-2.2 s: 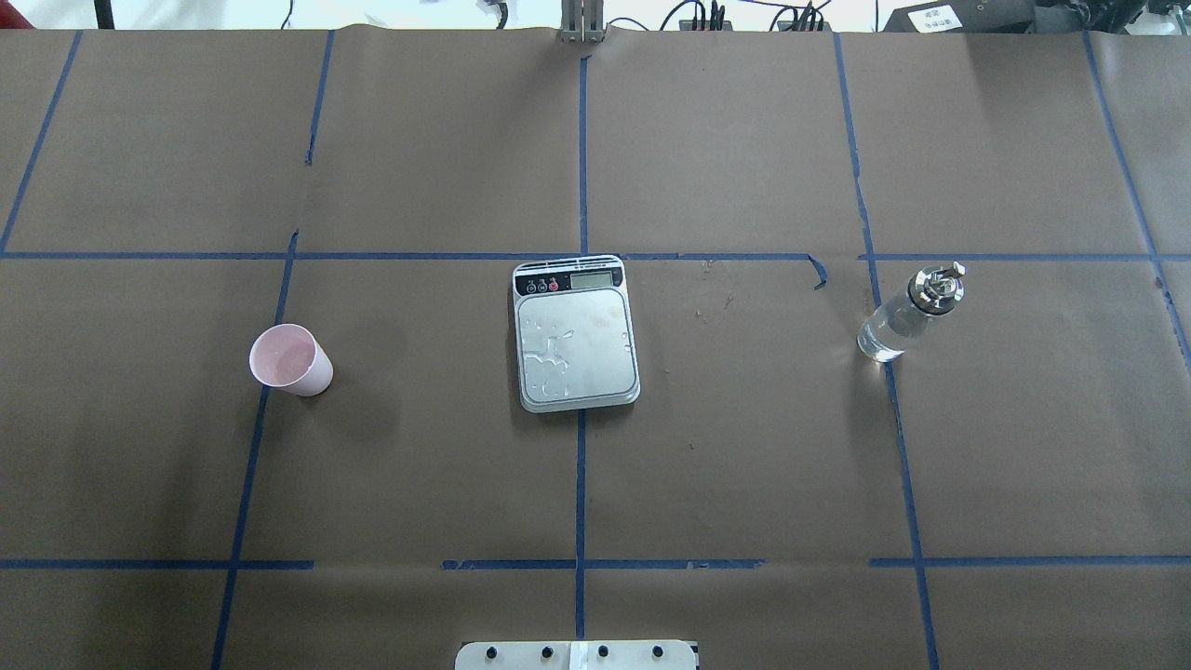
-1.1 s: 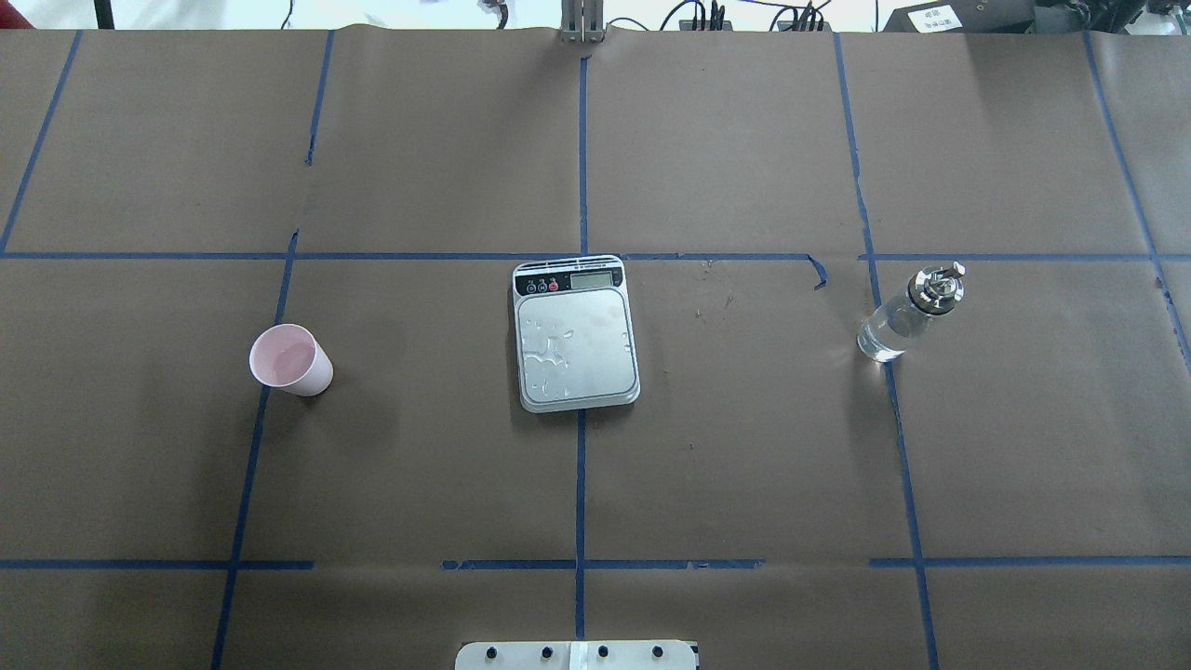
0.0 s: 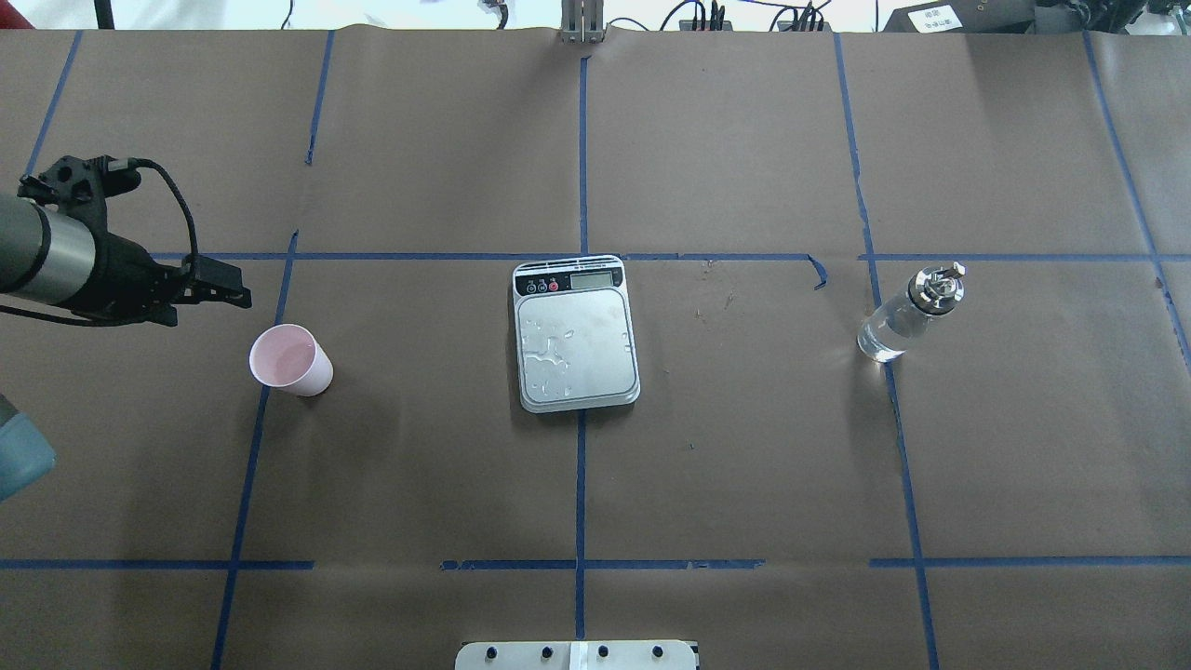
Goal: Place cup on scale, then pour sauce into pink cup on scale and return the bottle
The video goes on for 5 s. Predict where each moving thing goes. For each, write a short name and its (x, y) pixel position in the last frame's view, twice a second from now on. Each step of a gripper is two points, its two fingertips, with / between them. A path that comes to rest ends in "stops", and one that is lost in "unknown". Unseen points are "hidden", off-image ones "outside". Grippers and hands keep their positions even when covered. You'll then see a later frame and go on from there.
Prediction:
pink cup: (292, 361) (292, 361) (293, 361) (295, 364) (307, 327) (415, 282) (549, 293) (585, 314) (581, 321) stops
robot's left gripper: (176, 312)/(244, 297) (205, 354)/(273, 340) (221, 375)/(288, 363) (254, 379)/(284, 373) (270, 349)/(272, 348) (367, 274)/(370, 273) (532, 310)/(534, 309) (570, 335)/(573, 333) (557, 339)/(559, 338) (551, 342)/(561, 336) (532, 346)/(591, 315)

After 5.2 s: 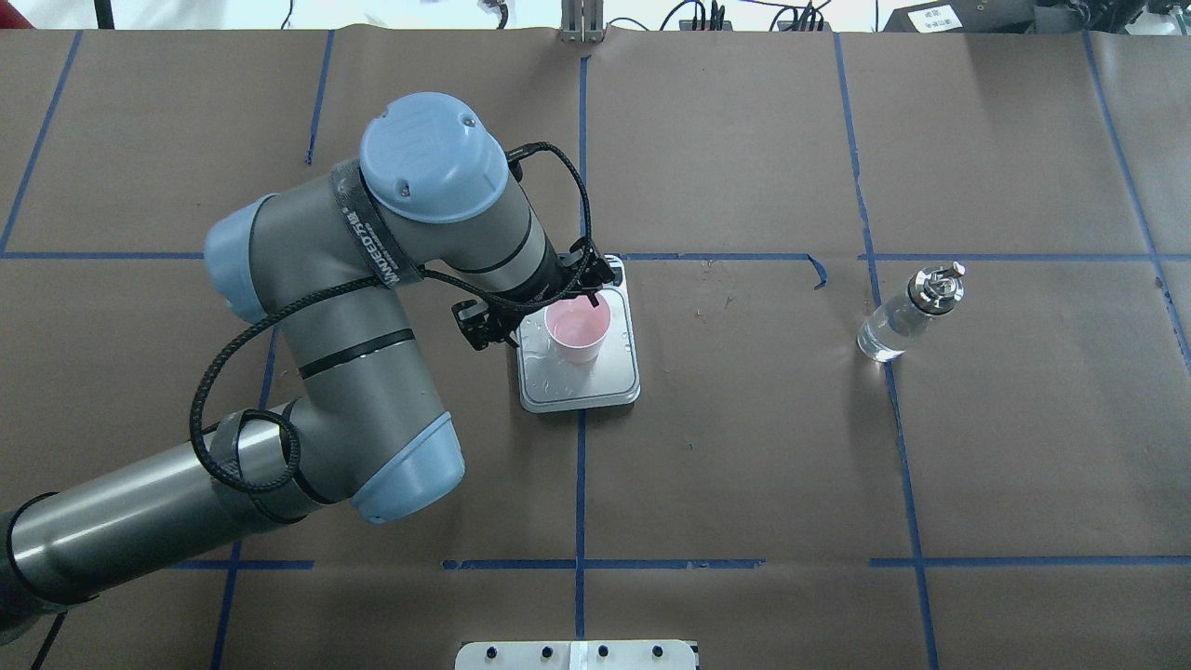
clear glass bottle with metal spout: (908, 316) (908, 316) (908, 316) (908, 316) (908, 316) (908, 316) (908, 316) (908, 313) (908, 310) (908, 305) (903, 279)
robot's left gripper: (517, 338)/(589, 301) (440, 292)/(519, 263) (299, 242)/(382, 225) (190, 205)/(276, 201) (130, 208)/(216, 214) (52, 230)/(131, 251) outside/(48, 244) outside/(40, 242) outside/(43, 238) outside/(46, 235) outside/(56, 238)
robot's right gripper: outside outside (1129, 271)/outside (1012, 325)/(1094, 341) (948, 348)/(1028, 359) (933, 345)/(1010, 351) (898, 342)/(972, 346) (876, 345)/(949, 344) (876, 321)/(949, 321) (856, 301)/(926, 302) (858, 290)/(905, 288)

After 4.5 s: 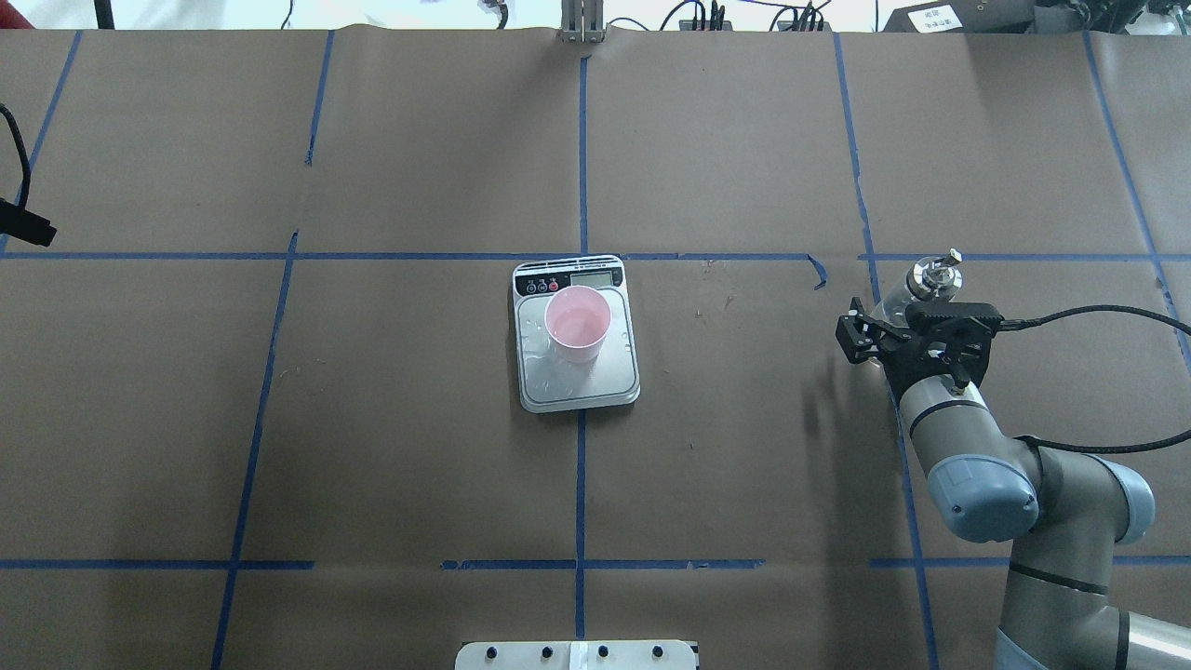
clear glass bottle with metal spout: (908, 307) (903, 282) (898, 257) (864, 229) (792, 223) (735, 248) (730, 255) (725, 261) (716, 251) (714, 239) (724, 248)
robot's left gripper: outside/(46, 235) outside/(54, 237) outside/(58, 240) outside/(31, 227) outside outside outside stops
robot's right gripper: (857, 302)/(927, 303) (859, 291)/(906, 289) (853, 266)/(900, 262) (824, 232)/(878, 218) (770, 233)/(819, 202) (726, 250)/(757, 214) (734, 255)/(753, 221) (744, 252)/(751, 220) (738, 231)/(727, 200) (744, 218)/(722, 187) (747, 223)/(735, 191)

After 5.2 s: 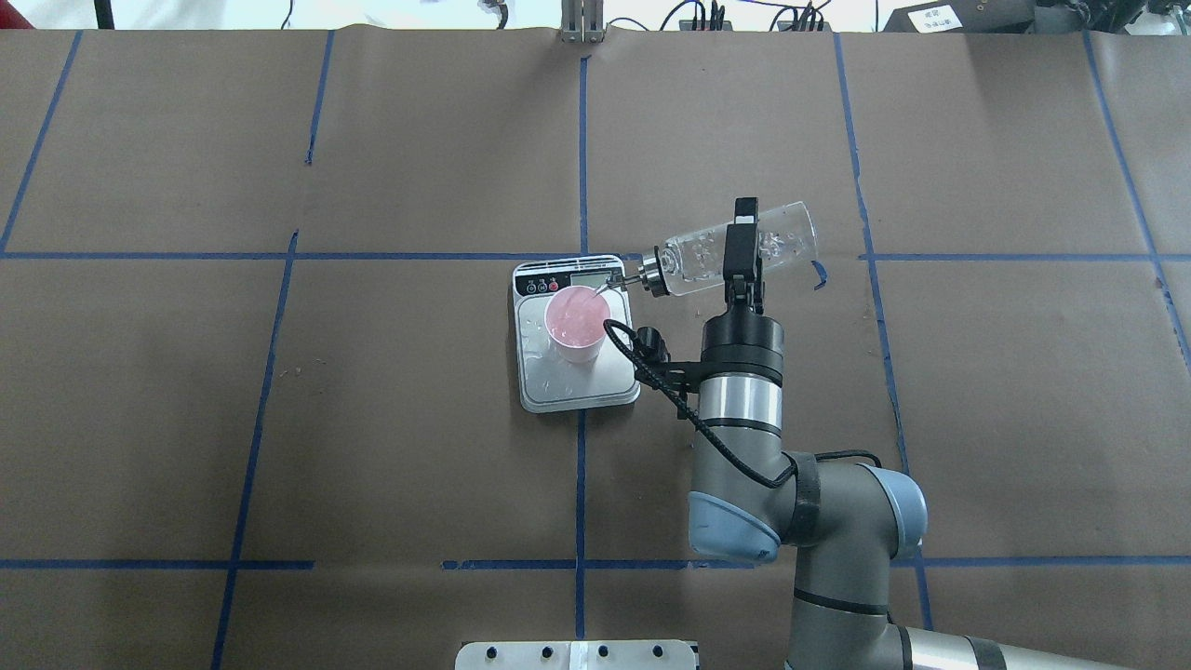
clear glass bottle with metal spout: (728, 251) (716, 262) (697, 268) (746, 258) (850, 244) (899, 263) (903, 287) (907, 310) stops
robot's right gripper: (749, 232)/(744, 201) (724, 251)/(745, 217) (692, 262)/(731, 231) (719, 261)/(769, 238) (812, 249)/(866, 237) (874, 261)/(924, 264) (886, 277)/(935, 280) (864, 300)/(912, 301) stops

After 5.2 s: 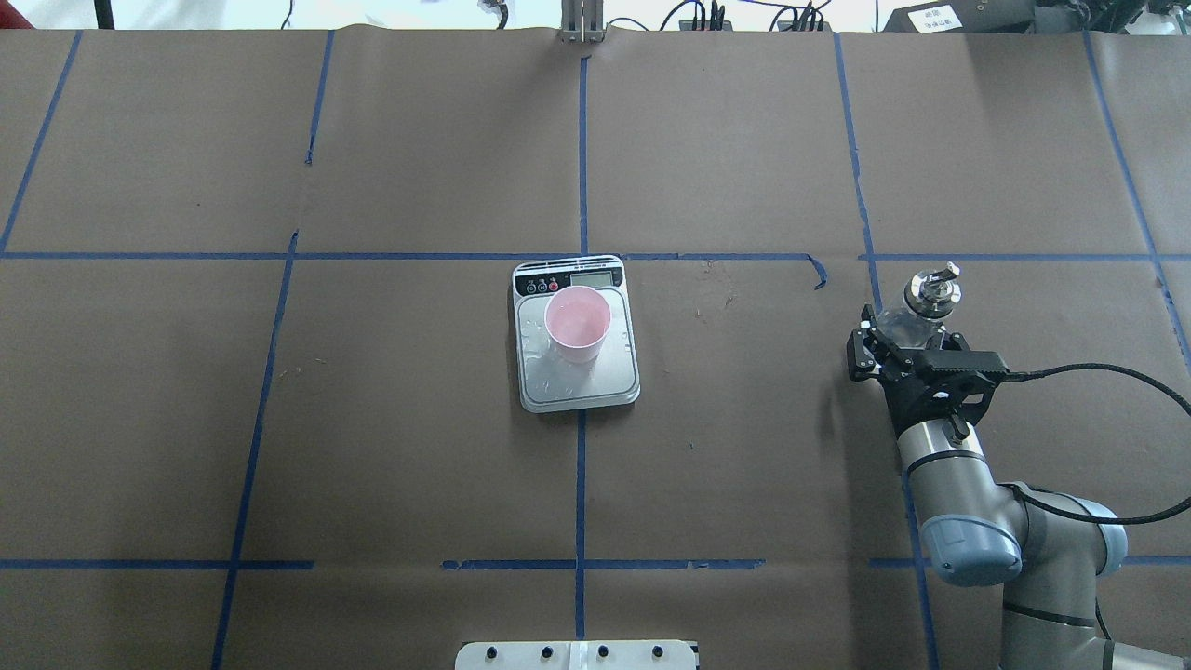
robot's right gripper: (868, 308)/(920, 309) (859, 311)/(928, 312) (853, 310)/(922, 312) (871, 318)/(941, 319) (875, 337)/(944, 337) (872, 378)/(948, 375) (916, 412)/(1002, 406) (1032, 349)/(1118, 331) outside outside outside

